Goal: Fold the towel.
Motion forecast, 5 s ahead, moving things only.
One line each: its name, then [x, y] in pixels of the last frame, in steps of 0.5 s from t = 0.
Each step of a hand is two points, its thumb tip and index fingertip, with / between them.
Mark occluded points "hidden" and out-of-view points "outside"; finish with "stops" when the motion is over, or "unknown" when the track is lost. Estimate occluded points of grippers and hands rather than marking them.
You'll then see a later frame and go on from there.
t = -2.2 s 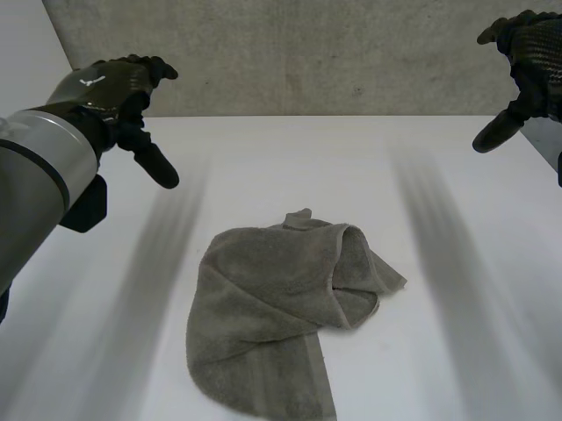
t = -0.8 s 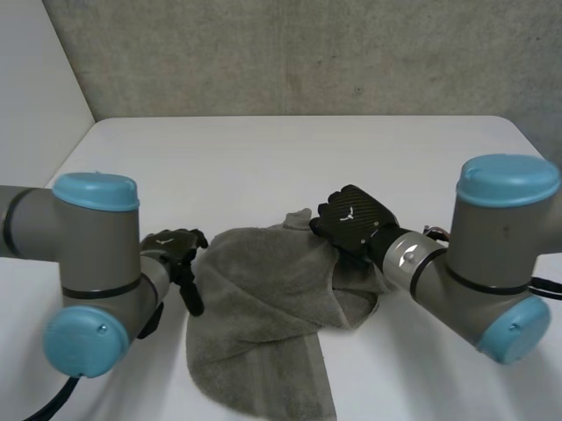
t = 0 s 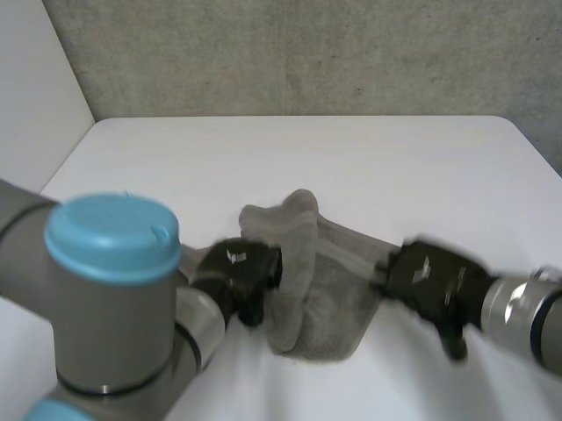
gray towel: [285, 279] [281, 296] [274, 294] [282, 261] [289, 228] [293, 213] [288, 224] [284, 236] [295, 227] [316, 204] [314, 163]
left five-fingered robot hand: [253, 321]/[276, 282] [295, 377]/[312, 353] [162, 353]/[181, 259] [176, 309]/[191, 240] [190, 265]/[201, 222] [194, 249]/[203, 220] [183, 275]/[193, 243] [171, 301]/[183, 267] [157, 251]/[169, 217] [142, 152]/[153, 118] [166, 112]/[174, 91]
right five-fingered robot hand: [458, 356]/[373, 286] [330, 271]/[276, 206] [294, 246]/[271, 225] [331, 243]/[307, 217] [367, 239]/[343, 210] [383, 234]/[359, 204] [368, 228]/[347, 201] [354, 222]/[334, 198] [403, 182]/[384, 158] [496, 121]/[476, 94] [473, 99]/[459, 75]

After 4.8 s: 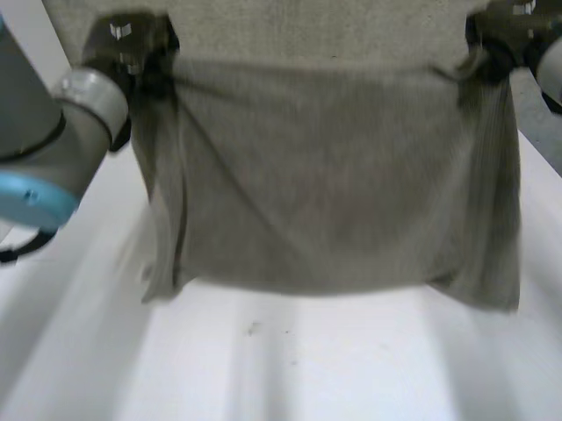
gray towel: [325, 180] [299, 139] [309, 214] [310, 214] [313, 214] [317, 215] [322, 216] [328, 232] [333, 244] [328, 230] [324, 228]
left five-fingered robot hand: [162, 92]/[171, 68] [171, 143]/[178, 125] [178, 253]/[185, 228] [178, 253]/[185, 228] [179, 259]/[187, 229] [182, 272]/[190, 233] [184, 285]/[193, 236] [160, 300]/[171, 264] [141, 298]/[152, 277] [168, 226]/[177, 206] [176, 225]/[192, 173]
right five-fingered robot hand: [488, 75]/[473, 51] [450, 134]/[437, 112] [453, 261]/[419, 189] [441, 278]/[404, 228] [442, 260]/[424, 235] [477, 244]/[463, 222] [513, 229]/[502, 209] [541, 241]/[529, 222] [551, 245]/[538, 227] [496, 192]/[482, 171] [478, 197]/[459, 152]

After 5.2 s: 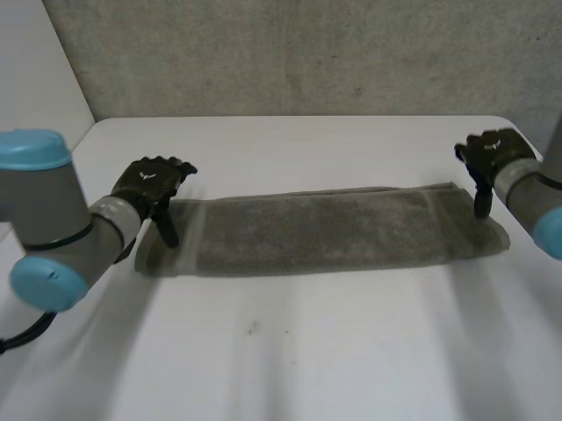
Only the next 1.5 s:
gray towel: [322, 231] [333, 232] [370, 238] [338, 235]
left five-fingered robot hand: [174, 244]/[195, 170] [176, 266]/[192, 182] [176, 268]/[191, 183] [174, 253]/[184, 165]
right five-fingered robot hand: [481, 214]/[458, 153] [503, 262]/[481, 208] [509, 239]/[492, 210] [297, 210]/[273, 180]

